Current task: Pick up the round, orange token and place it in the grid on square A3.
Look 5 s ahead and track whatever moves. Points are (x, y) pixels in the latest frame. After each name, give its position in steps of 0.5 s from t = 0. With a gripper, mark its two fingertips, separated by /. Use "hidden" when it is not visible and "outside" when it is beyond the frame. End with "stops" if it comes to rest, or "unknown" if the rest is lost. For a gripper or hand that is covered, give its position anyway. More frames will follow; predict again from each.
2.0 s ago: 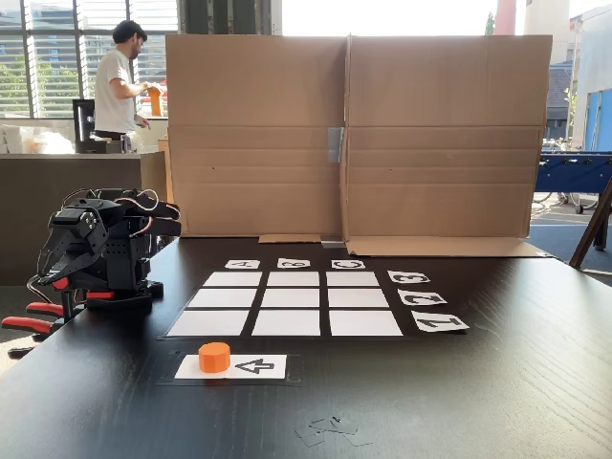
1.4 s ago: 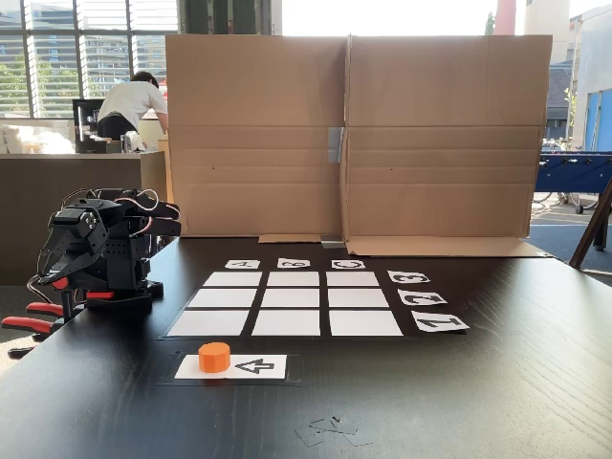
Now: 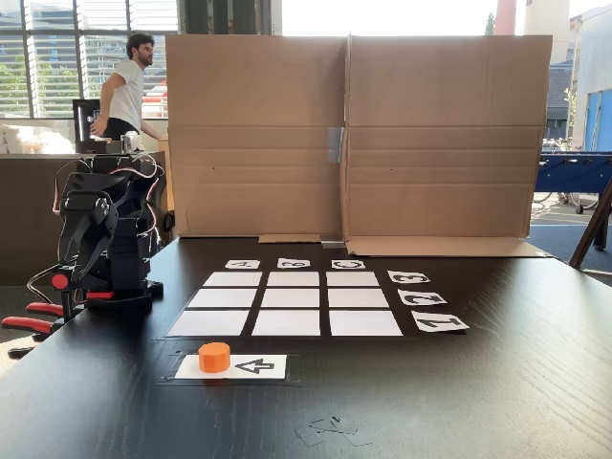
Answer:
round orange token: (214, 358) (214, 358) (214, 358) (214, 358) (214, 358) (214, 358) (214, 358) (214, 358) (214, 358) (215, 358) (197, 330)
black robot gripper: (73, 284)/(76, 281) (98, 275)/(100, 273) (134, 272)/(138, 270) (159, 282)/(168, 280) (177, 302)/(193, 299) (190, 320)/(213, 318) (191, 334)/(218, 332) (192, 348)/(222, 347) (198, 352)/(233, 356) (204, 355)/(223, 363) (186, 333)/(205, 334)

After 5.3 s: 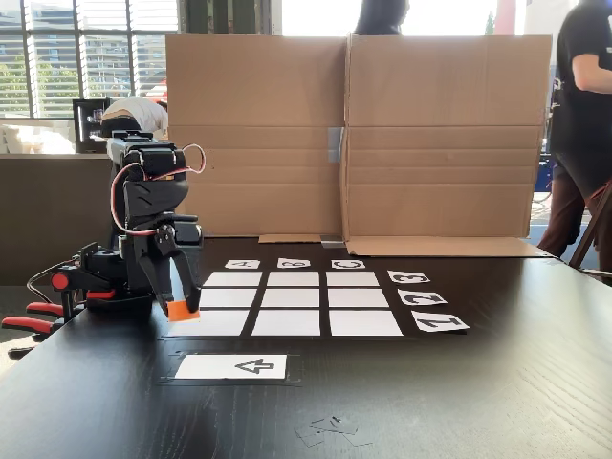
round orange token: (183, 310) (221, 256) (247, 225) (241, 232) (233, 250) (232, 263) (232, 272) stops
black robot gripper: (171, 317)/(193, 312) (209, 264)/(236, 254) (238, 233)/(260, 222) (237, 238)/(249, 228) (232, 257)/(239, 248) (231, 269)/(238, 261) (230, 277)/(238, 267) (234, 268)/(254, 247) (260, 223)/(286, 183) (248, 192)/(263, 143) (163, 212)/(173, 183)

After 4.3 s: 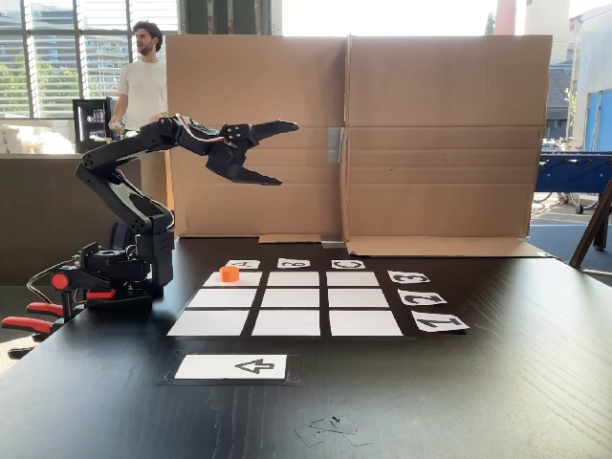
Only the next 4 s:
black robot gripper: (282, 184)/(299, 127) (197, 204)/(209, 167) (111, 224)/(118, 206) (43, 243)/(46, 241) (42, 258)/(45, 256) (41, 272)/(45, 270) (40, 284)/(44, 282) stops

